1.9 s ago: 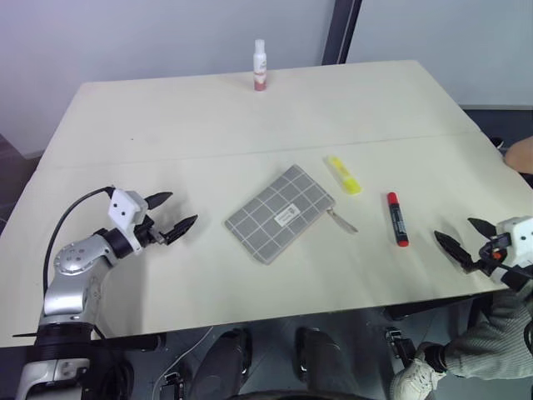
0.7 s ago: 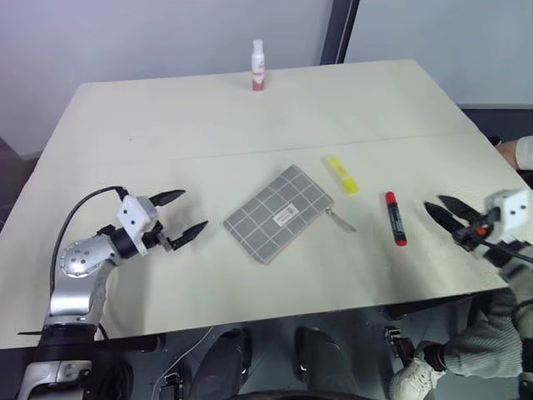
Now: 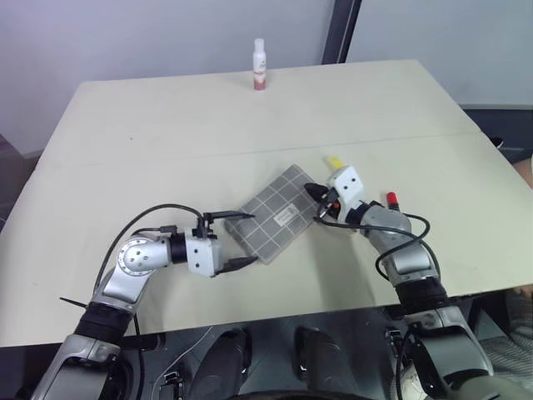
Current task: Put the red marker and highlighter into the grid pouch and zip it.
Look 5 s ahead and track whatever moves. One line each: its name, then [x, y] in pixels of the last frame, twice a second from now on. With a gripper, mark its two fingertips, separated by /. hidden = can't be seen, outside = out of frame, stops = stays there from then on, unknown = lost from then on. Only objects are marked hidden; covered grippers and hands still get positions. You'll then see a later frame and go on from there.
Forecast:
grey grid zipper pouch: [280, 214] [275, 213] [271, 212] [267, 207] [260, 199] [261, 199] [260, 194] [260, 188] [260, 186] stops
left gripper: [255, 216]/[258, 258] [256, 227]/[254, 264] [268, 229]/[267, 252] [263, 231]/[261, 241] [253, 215]/[253, 222] [252, 213]/[252, 220] [257, 219]/[257, 225] [258, 213]/[258, 219] [256, 205]/[257, 210] [255, 197]/[257, 202] [249, 195]/[251, 200]
right gripper: [304, 186]/[307, 183] [305, 191]/[309, 188] [304, 191]/[308, 187] [299, 186]/[310, 177] [310, 197]/[333, 179] [303, 202]/[323, 190] [287, 198]/[294, 193] [283, 201]/[293, 193] [297, 201]/[317, 184] [311, 201]/[341, 176] [324, 180]/[354, 167]

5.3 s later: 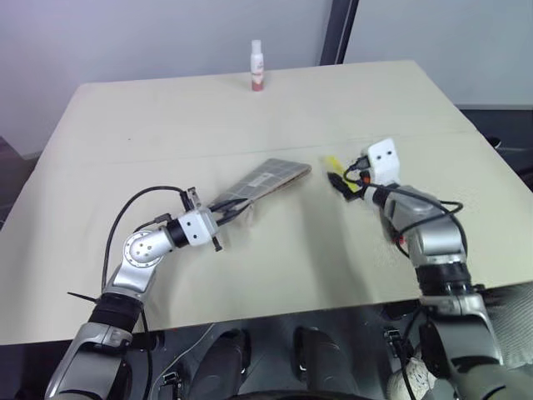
grey grid zipper pouch: [259, 185] [256, 180] [259, 171] [263, 161] [263, 156] [267, 169] [267, 184] [267, 198] [265, 204] [267, 196] [270, 189]
yellow highlighter: [340, 174] [342, 170] [333, 165] [310, 167] [300, 167] [302, 177] [295, 193] [285, 209] [270, 212] hidden hidden
left gripper: [248, 198]/[251, 203] [245, 193]/[248, 198] [242, 180]/[244, 185] [236, 165]/[239, 170] [237, 164]/[240, 170] [245, 180]/[247, 185] [247, 194]/[248, 200] [248, 208]/[248, 214] [247, 217]/[247, 222] [246, 209]/[247, 215] [249, 204]/[250, 209]
right gripper: [326, 173]/[354, 163] [332, 182]/[352, 170] [331, 178]/[344, 171] [313, 183]/[325, 172] [304, 183]/[315, 171] [306, 191]/[316, 179] [296, 203]/[303, 190] [284, 215]/[286, 202] [274, 224]/[286, 195] [304, 205]/[332, 176] [352, 208]/[382, 201]

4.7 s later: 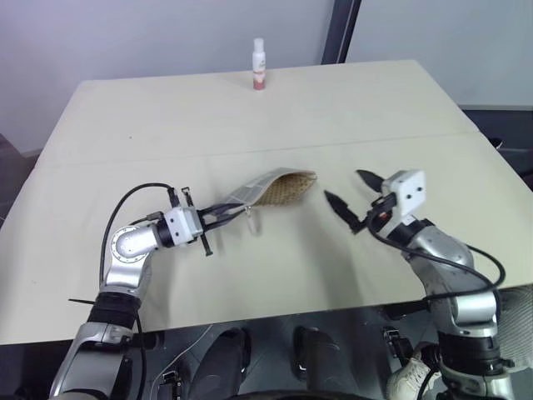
grey grid zipper pouch: [268, 190] [272, 188] [272, 189] [275, 193] [282, 208] [285, 211] [292, 200] [295, 191] [289, 190] [281, 191] [277, 191]
red and black marker: hidden [393, 217] [359, 206] [324, 205] [302, 216] [296, 210] hidden hidden hidden hidden hidden
left gripper: [245, 204]/[246, 209] [252, 204]/[253, 209] [253, 204]/[254, 210] [258, 208]/[258, 214] [269, 225]/[270, 231] [271, 231]/[271, 237] [278, 218]/[279, 224] [282, 202]/[283, 208] [277, 203]/[278, 209] [271, 208]/[271, 214] [267, 208]/[267, 215]
right gripper: [324, 190]/[356, 170] [371, 220]/[399, 221] [353, 212]/[367, 206] [326, 212]/[332, 203] [301, 221]/[307, 212] [310, 226]/[320, 193] [290, 249]/[307, 222] [272, 229]/[285, 219] [284, 220]/[295, 212] [302, 216]/[314, 207] [301, 224]/[316, 209]

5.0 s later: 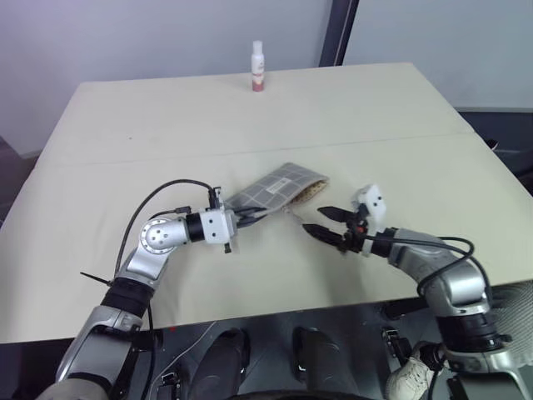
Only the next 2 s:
left gripper: [267, 208]/[267, 215] [267, 209]/[267, 215] [267, 209]/[267, 216] [241, 185]/[254, 217] [172, 169]/[198, 191]
right gripper: [301, 224]/[316, 209] [320, 210]/[329, 202] [339, 197]/[342, 194] [353, 219]/[373, 203] [357, 244]/[376, 219]

